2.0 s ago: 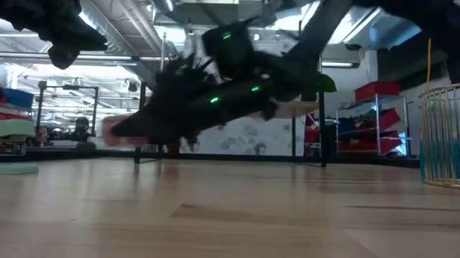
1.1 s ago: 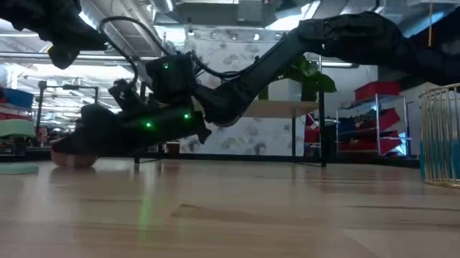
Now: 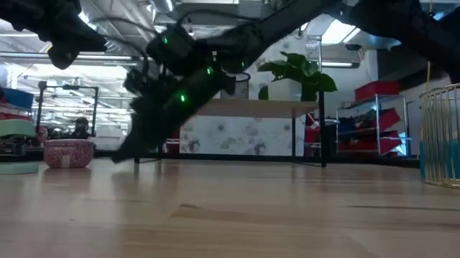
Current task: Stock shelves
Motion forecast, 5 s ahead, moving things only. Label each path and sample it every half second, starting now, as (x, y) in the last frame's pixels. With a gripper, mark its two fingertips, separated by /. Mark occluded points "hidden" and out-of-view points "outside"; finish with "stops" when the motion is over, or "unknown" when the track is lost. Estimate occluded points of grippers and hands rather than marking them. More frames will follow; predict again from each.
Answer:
pink patterned pot: (68, 154) (54, 153) (42, 153) stops
left gripper: (107, 49)/(107, 41) (107, 49)/(107, 41) (109, 49)/(108, 41) (121, 31)/(120, 23) (141, 34)/(142, 27) (164, 60)/(167, 54) (159, 76)/(162, 71) (167, 91)/(170, 87) stops
right gripper: (112, 161)/(116, 162) (79, 157)/(80, 153) (74, 126)/(76, 123) (126, 75)/(125, 72) (172, 62)/(170, 59) (201, 85)/(200, 83) (198, 83)/(196, 80) (199, 89)/(197, 86) (192, 92)/(190, 89) (192, 94)/(190, 91) (195, 93)/(193, 90)

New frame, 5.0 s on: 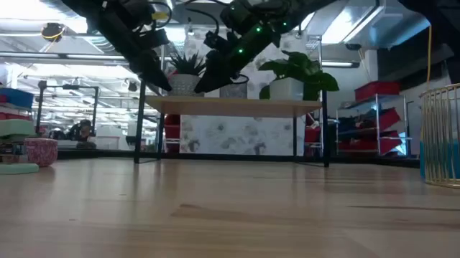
left gripper: (170, 91)/(172, 87) (171, 92)/(173, 88) (171, 92)/(174, 89) (172, 88)/(174, 84) (172, 82)/(174, 79) (172, 84)/(174, 81) (173, 83)/(176, 79) (176, 69)/(179, 64) (180, 59)/(183, 55) (177, 72)/(180, 68) (175, 81)/(178, 77)
right gripper: (195, 93)/(193, 90) (195, 90)/(193, 87) (197, 87)/(195, 84) (197, 85)/(194, 83) (195, 86)/(193, 83) (195, 86)/(193, 83) (197, 84)/(194, 81) (194, 79)/(192, 75) (192, 79)/(189, 75) (195, 85)/(192, 81) (198, 88)/(195, 85)

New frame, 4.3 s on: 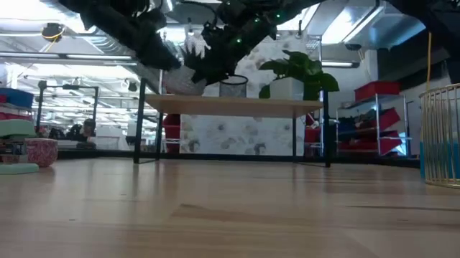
succulent in round patterned pot: (185, 74) (187, 74) (188, 74) (189, 74) (191, 73) (192, 71) (189, 68) (184, 63) (175, 68) (163, 79) (158, 113)
left gripper: (178, 69)/(181, 64) (176, 77)/(179, 73) (174, 86)/(177, 82) (172, 94)/(175, 90) (174, 90)/(176, 86) (176, 87)/(178, 83) (175, 85)/(177, 80) (172, 84)/(174, 79) (158, 92)/(161, 87) (137, 106)/(141, 102) (124, 140)/(129, 135)
right gripper: (194, 83)/(191, 80) (197, 87)/(194, 83) (199, 90)/(197, 87) (202, 94)/(200, 90) (201, 90)/(199, 87) (200, 86)/(198, 83) (199, 78)/(196, 75) (196, 67)/(194, 63) (191, 74)/(188, 70) (183, 93)/(179, 88) (178, 135)/(173, 130)

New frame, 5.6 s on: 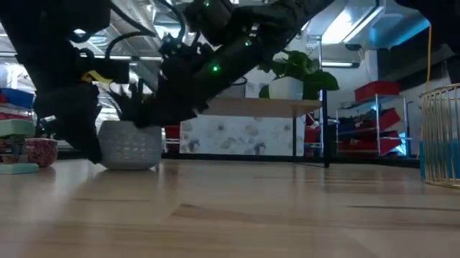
black mesh cup: (232, 88) (232, 88) (232, 88) (232, 88) (232, 88) (236, 88) (237, 84) (238, 57) (241, 16) (297, 87) (364, 134)
left gripper: (96, 164)/(101, 159) (86, 150)/(91, 146) (76, 137)/(80, 133) (84, 123)/(88, 118) (86, 121)/(91, 117) (88, 121)/(92, 116) (90, 120)/(94, 115) (90, 118)/(95, 113) (89, 116)/(94, 111) (77, 109)/(84, 100) (76, 107)/(83, 97)
right gripper: (139, 128)/(134, 123) (177, 116)/(170, 109) (214, 104)/(206, 95) (229, 33)/(224, 28) (227, 47)/(224, 44) (231, 83)/(229, 80) (231, 86)/(229, 83) (240, 53)/(237, 51) (255, 6)/(250, 2) (314, 92)/(309, 87) (373, 134)/(369, 130)

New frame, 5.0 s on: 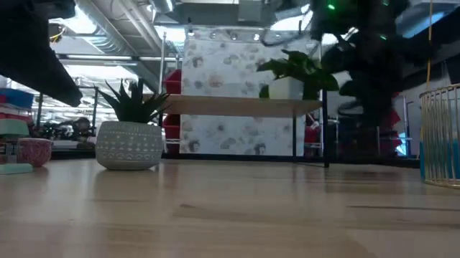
black mesh cup: (364, 134) (383, 129) (390, 134) (385, 142) stops
leafy plant in white square pot: (295, 77) (295, 77) (295, 77) (295, 77) (295, 77) (290, 78) (285, 79) (279, 80) (273, 80) stops
left gripper: (76, 107)/(83, 97) (77, 106)/(82, 97) (77, 107)/(83, 97) (72, 106)/(77, 98) (120, 56)/(124, 52) (197, 40)/(207, 33) (221, 60)/(235, 54) (216, 78)/(231, 75) (216, 85)/(230, 84) (217, 83)/(231, 83) (219, 81)/(233, 81)
right gripper: (373, 134)/(369, 130) (394, 127)/(390, 124) (393, 125)/(388, 121) (377, 107)/(373, 102) (346, 81)/(342, 76) (323, 81)/(319, 77) (312, 83)/(308, 79) (299, 82)/(296, 78) (286, 83)/(283, 79) (290, 78)/(287, 73) (295, 81)/(292, 76)

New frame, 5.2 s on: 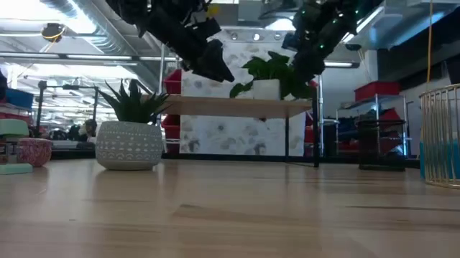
leafy plant in white square pot: (271, 79) (264, 78) (260, 78) (257, 78) (254, 76) (255, 73) (250, 70) (247, 62) (244, 61) (246, 47) (240, 12)
left gripper: (221, 81)/(234, 80) (227, 76)/(238, 74) (232, 83)/(240, 81) (236, 96)/(244, 94) (242, 94)/(251, 91) (247, 97)/(255, 93) (246, 94)/(253, 90) (248, 82)/(255, 76) (244, 83)/(251, 78) (229, 69)/(237, 63) outside
right gripper: (295, 85)/(291, 80) (285, 86)/(282, 81) (278, 91)/(275, 87) (271, 99)/(268, 95) (266, 99)/(263, 95) (266, 98)/(263, 95) (256, 92)/(253, 88) (254, 86)/(251, 82) (251, 88)/(248, 84) (255, 72)/(252, 68) (266, 28)/(262, 24)

